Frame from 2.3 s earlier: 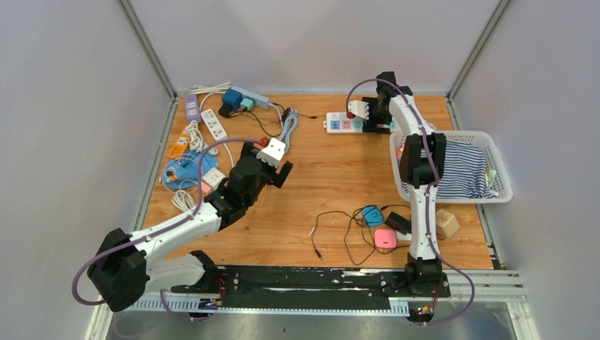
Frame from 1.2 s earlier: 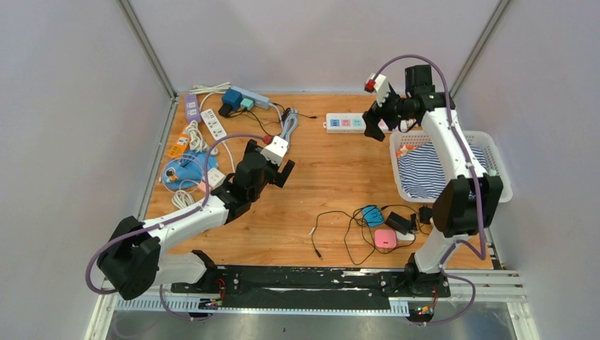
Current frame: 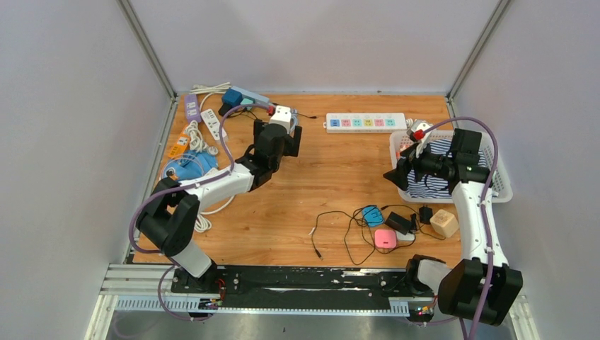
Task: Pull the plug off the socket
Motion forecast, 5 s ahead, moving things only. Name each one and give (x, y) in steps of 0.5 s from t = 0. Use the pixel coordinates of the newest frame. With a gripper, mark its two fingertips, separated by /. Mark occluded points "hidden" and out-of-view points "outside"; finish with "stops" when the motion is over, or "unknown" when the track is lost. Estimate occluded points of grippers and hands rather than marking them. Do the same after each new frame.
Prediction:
light blue power strip with blue cube socket: (247, 98) (247, 98) (247, 98) (247, 98) (247, 98) (247, 98) (249, 100) (255, 106) (265, 117) (273, 129) (282, 141)
black plug adapter: (225, 110) (225, 110) (225, 110) (225, 110) (225, 110) (225, 110) (226, 111) (230, 113) (238, 122) (247, 131) (255, 145)
robot's left gripper: (267, 134)/(293, 138) (266, 148)/(289, 153) (268, 145)/(291, 149) (265, 138)/(282, 138) (271, 142)/(284, 142) (276, 147)/(281, 146) (278, 149)/(280, 149) (275, 165)/(278, 165) (281, 176)/(283, 177) (283, 197)/(286, 198) (299, 209)/(301, 210)
robot's right gripper: (384, 174)/(400, 154) (390, 175)/(406, 156) (390, 176)/(405, 157) (390, 176)/(405, 158) (389, 176)/(405, 158) (389, 177)/(404, 158) (390, 177)/(405, 158) (389, 176)/(404, 158) (389, 176)/(404, 157) (382, 175)/(396, 156) (371, 180)/(382, 159)

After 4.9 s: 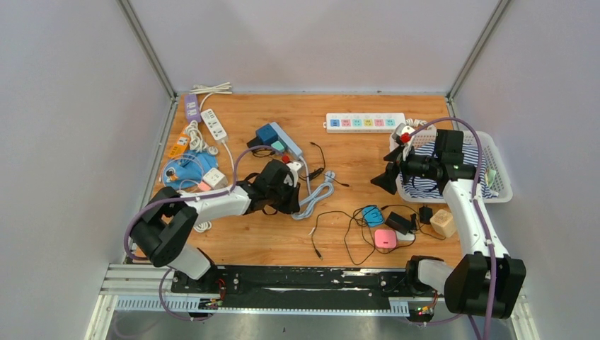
light blue power strip with blue cube socket: (281, 140) (291, 145) stops
black plug adapter: (254, 144) (263, 155) (269, 159) hidden hidden hidden hidden hidden hidden hidden hidden
robot's left gripper: (297, 208)/(300, 209) (321, 203)/(324, 204) (334, 195)/(341, 198) (326, 183)/(337, 192) (308, 145)/(327, 163) (298, 118)/(324, 137) (286, 135)/(311, 153) (289, 139)/(312, 158) (286, 138)/(310, 155) stops
robot's right gripper: (371, 180)/(383, 159) (368, 182)/(379, 160) (368, 182)/(380, 160) (370, 181)/(382, 160) (355, 172)/(364, 149) (327, 149)/(334, 130) (316, 149)/(324, 135) (308, 155)/(315, 139) (306, 154)/(314, 138) (307, 158)/(314, 144) (308, 158)/(312, 149)

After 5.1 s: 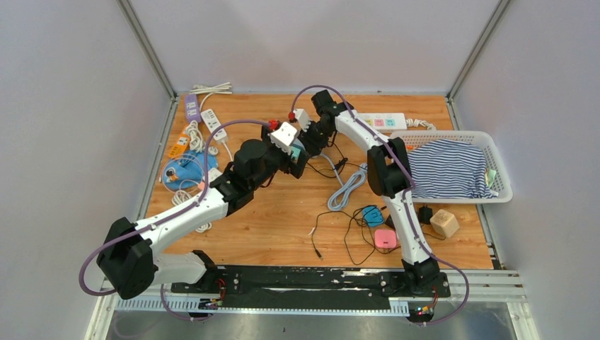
light blue power strip with blue cube socket: (294, 147) (296, 155) (298, 166) (303, 166) (309, 166) stops
black plug adapter: hidden hidden (277, 181) (282, 179) (288, 177) (290, 174) stops
robot's left gripper: (286, 137)/(310, 154) (285, 137)/(309, 153) (288, 135)/(312, 151) (295, 139)/(316, 156) (282, 145)/(301, 167) (284, 160)/(295, 186) (286, 173)/(290, 194) (288, 168)/(291, 190) (291, 169)/(293, 185) (293, 171)/(294, 178) (293, 170)/(294, 177)
robot's right gripper: (308, 157)/(311, 150) (310, 161)/(312, 157) (315, 171)/(317, 166) (320, 173)/(321, 169) (326, 170)/(328, 167) (329, 170)/(331, 167) stops

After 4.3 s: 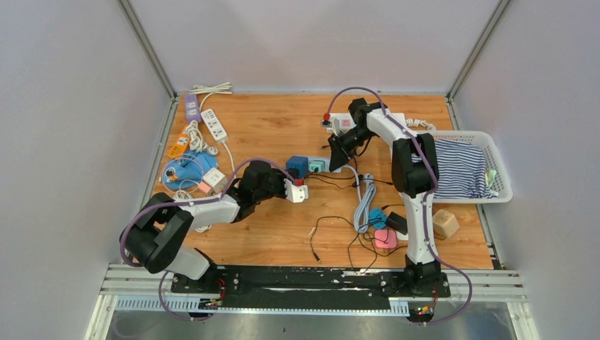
robot's left gripper: (292, 171)/(293, 182) (293, 170)/(294, 177) (292, 170)/(294, 177) (293, 170)/(295, 177) (297, 168)/(299, 174) (297, 167)/(299, 174) (296, 167)/(300, 180) (289, 166)/(295, 179) (285, 164)/(292, 176) stops
robot's right gripper: (330, 170)/(332, 167) (328, 171)/(332, 166) (329, 167)/(333, 157) (332, 162)/(335, 150) (333, 164)/(332, 150) (336, 177)/(331, 161) (336, 174)/(332, 158) (336, 174)/(332, 158) (333, 173)/(330, 158) (320, 169)/(318, 155) (317, 168)/(316, 154)

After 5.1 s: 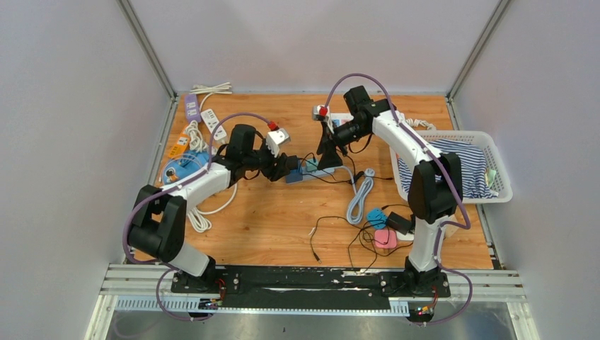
robot's left gripper: (283, 162)/(290, 172) (276, 157)/(285, 168) (243, 143)/(266, 149) (238, 150)/(262, 154) (240, 156)/(263, 159) (245, 160)/(267, 164) (245, 157)/(267, 162) stops
robot's right gripper: (317, 168)/(317, 154) (318, 167)/(317, 153) (307, 162)/(304, 143) (297, 166)/(293, 147) (291, 171)/(287, 152) (291, 172)/(288, 156) (291, 171)/(289, 158) (292, 167)/(290, 161) stops

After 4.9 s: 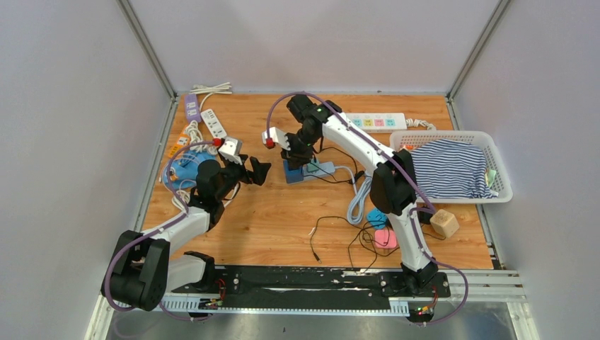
light blue power strip with blue cube socket: (309, 171) (319, 172) (329, 174) (331, 174) (332, 175) (333, 176) (333, 178) (334, 178) stops
black plug adapter: (293, 162) (305, 163) (316, 165) (318, 165) (319, 167) (319, 169) (320, 171) stops
robot's left gripper: (248, 156)/(270, 163) (264, 159)/(283, 174) (282, 166)/(296, 189) (289, 176)/(302, 198) (294, 168)/(308, 189) (303, 171)/(317, 191) (308, 175)/(322, 192) (312, 175)/(325, 192) (320, 178)/(327, 190) stops
robot's right gripper: (294, 168)/(292, 162) (304, 168)/(302, 163) (318, 169)/(316, 163) (318, 170)/(316, 164) (318, 170)/(316, 165) (319, 173)/(317, 167) (319, 174)/(317, 168) (319, 175)/(317, 170) stops

